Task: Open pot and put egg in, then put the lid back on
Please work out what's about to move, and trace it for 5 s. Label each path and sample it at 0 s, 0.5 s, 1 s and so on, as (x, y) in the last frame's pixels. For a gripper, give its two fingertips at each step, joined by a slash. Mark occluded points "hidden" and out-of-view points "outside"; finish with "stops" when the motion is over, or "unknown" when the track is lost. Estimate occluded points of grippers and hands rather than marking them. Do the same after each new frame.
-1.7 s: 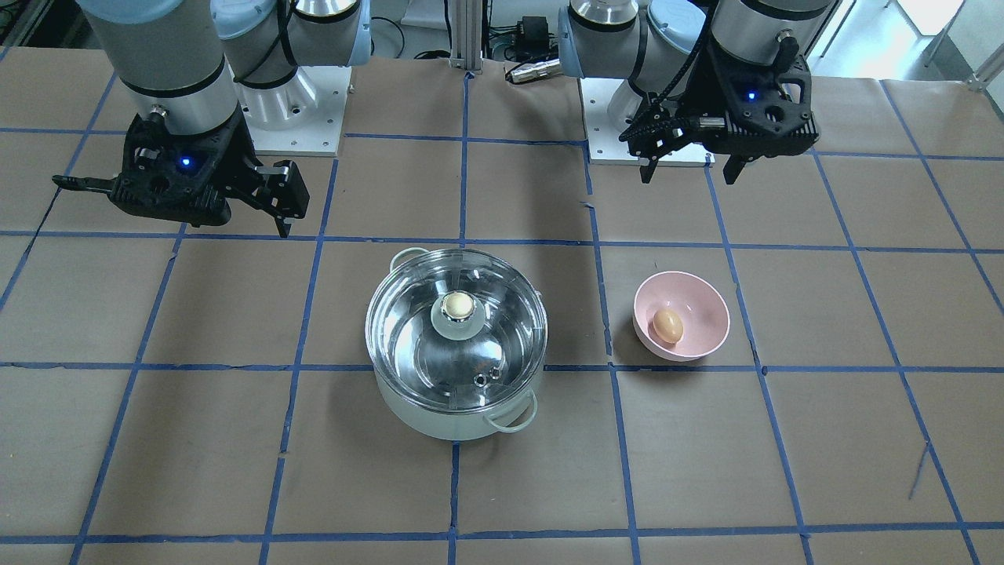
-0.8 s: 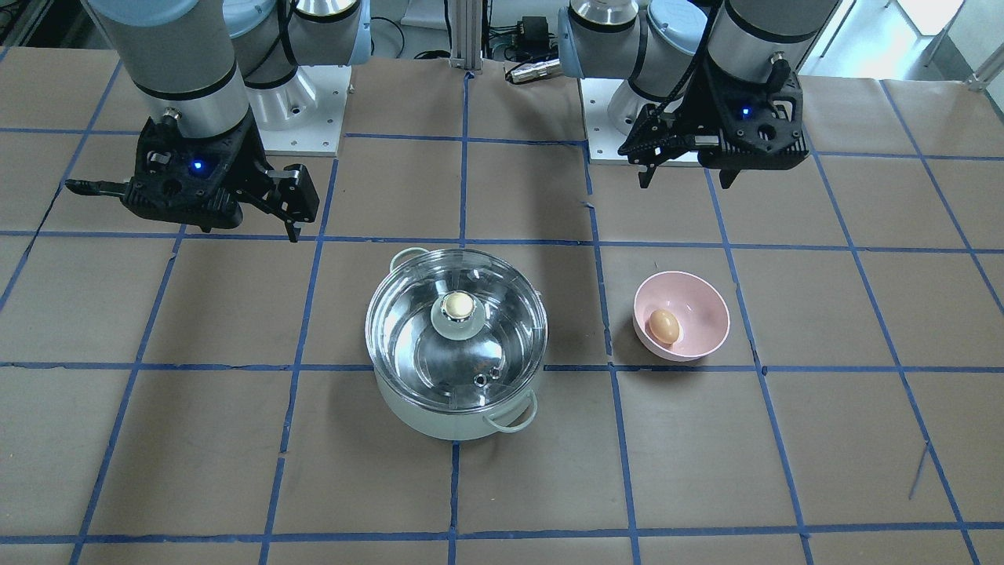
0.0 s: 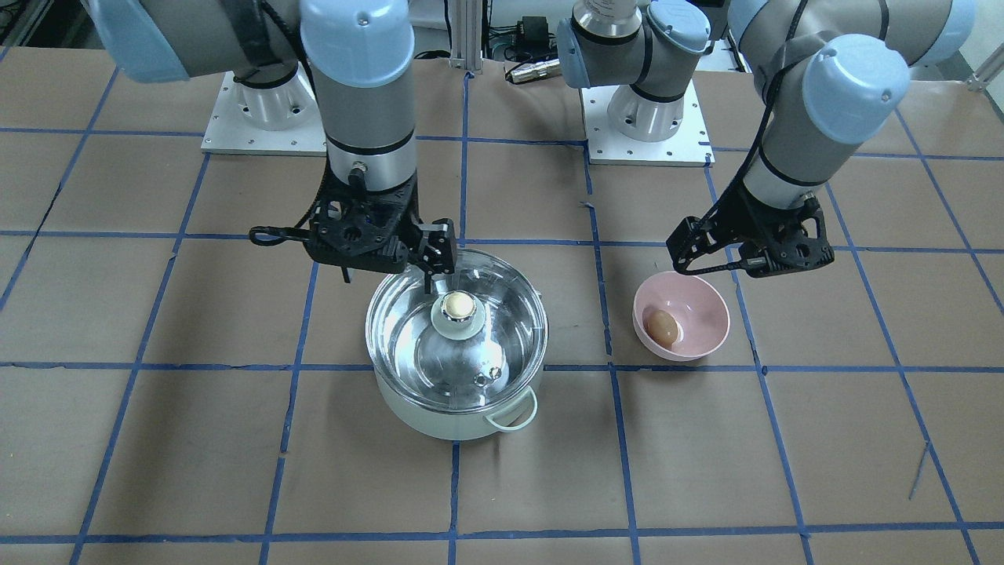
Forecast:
glass pot lid with knob: (457, 328) (457, 328) (457, 328) (457, 328) (457, 328) (457, 328) (454, 329) (447, 331) (396, 322) (328, 310) (260, 298)
robot's left gripper: (740, 251)/(681, 260) (727, 283)/(673, 293) (721, 292)/(669, 302) (717, 296)/(667, 307) (705, 304)/(658, 316) (702, 306)/(656, 318) (701, 307)/(656, 320) (702, 317)/(657, 330) stops
robot's right gripper: (421, 285)/(347, 274) (474, 299)/(404, 286) (491, 304)/(425, 294) (485, 306)/(428, 297) (481, 310)/(435, 304) (479, 314)/(437, 309) (476, 317)/(438, 312) (468, 320)/(431, 317) (424, 318)/(383, 313) (343, 302)/(299, 296) (245, 276)/(198, 270)

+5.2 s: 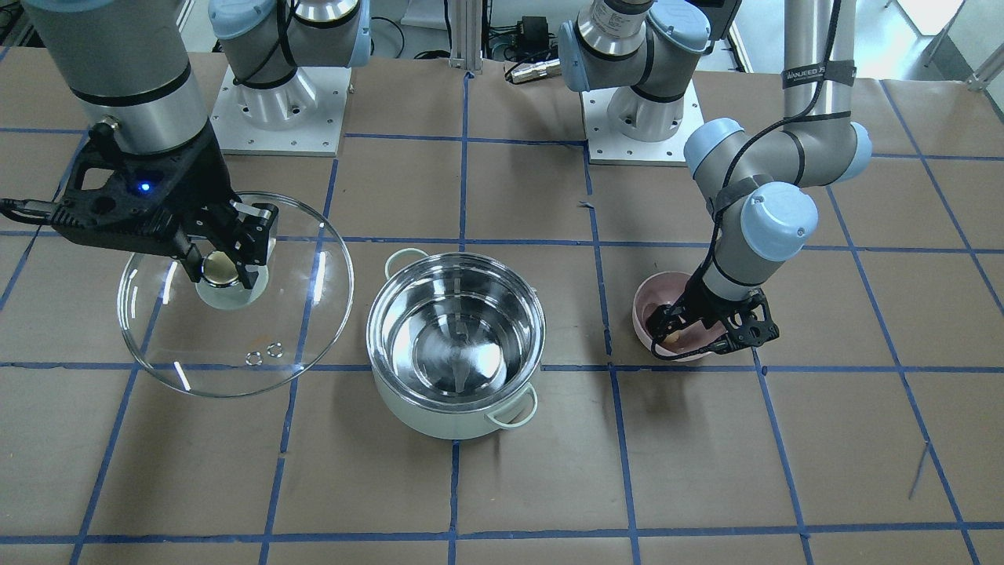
glass pot lid with knob: (235, 293) (227, 293) (218, 293) (209, 295) (199, 298) (189, 301) (191, 303) stops
brown egg: (673, 331) (674, 331) (675, 331) (677, 331) (679, 329) (681, 328) (640, 317) (598, 305) (556, 293) (520, 313) (494, 334)
robot's left gripper: (699, 324)/(655, 337) (694, 323)/(650, 335) (691, 325)/(652, 335) (688, 326)/(654, 335) (683, 326)/(660, 332) (686, 324)/(663, 330) (701, 312)/(675, 318) (661, 305)/(632, 308) (561, 296)/(529, 298) (510, 322)/(478, 323) (511, 332)/(481, 334)
robot's right gripper: (240, 275)/(192, 269) (241, 277)/(195, 271) (238, 277)/(192, 272) (209, 280)/(163, 275) (201, 281)/(154, 278) (198, 285)/(149, 282) (197, 289)/(148, 287) stops

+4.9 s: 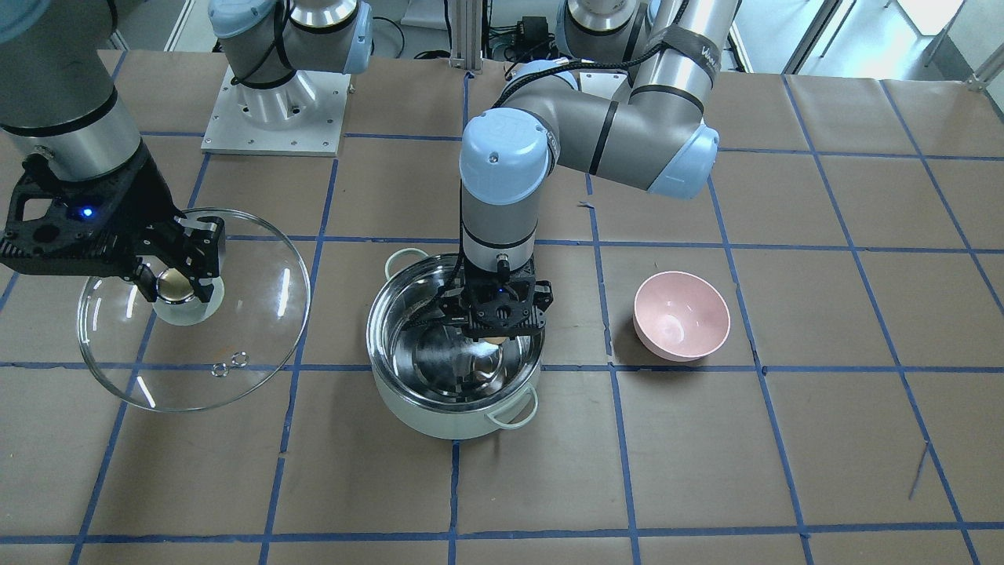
glass pot lid with knob: (195, 308) (195, 308) (196, 307) (219, 303) (298, 305) (381, 306) (435, 308) (443, 309) (452, 310) stops
brown egg: (493, 333) (501, 342) (508, 350) stops
robot's left gripper: (510, 332)/(479, 334) (515, 332)/(485, 333) (526, 326)/(476, 327) (577, 282)/(511, 286) (686, 206)/(614, 208) (748, 164)/(674, 166) (753, 161)/(676, 162) (761, 189)/(683, 188) (761, 190)/(686, 190) (767, 186)/(692, 187) (768, 183)/(692, 184)
robot's right gripper: (202, 291)/(154, 290) (202, 291)/(154, 289) (203, 291)/(155, 289) (223, 286)/(175, 285) (338, 270)/(293, 269) (425, 280)/(383, 281) (451, 285)/(412, 289) (474, 282)/(435, 288) (474, 286)/(437, 293) (467, 290)/(430, 297) (469, 295)/(432, 302)

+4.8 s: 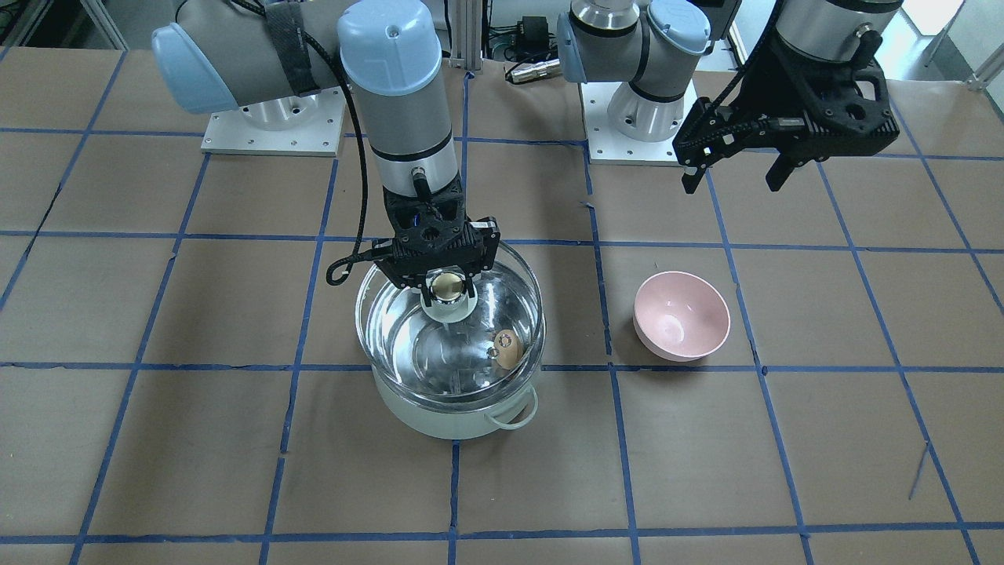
robot's right gripper: (468, 292)/(430, 299) (471, 294)/(434, 302) (477, 295)/(440, 303) (479, 298)/(443, 306) (479, 299)/(443, 308) (479, 299)/(443, 308) (479, 299)/(442, 308) (479, 299)/(438, 309) (475, 300)/(429, 311) (392, 297)/(326, 301) (300, 270)/(216, 265)

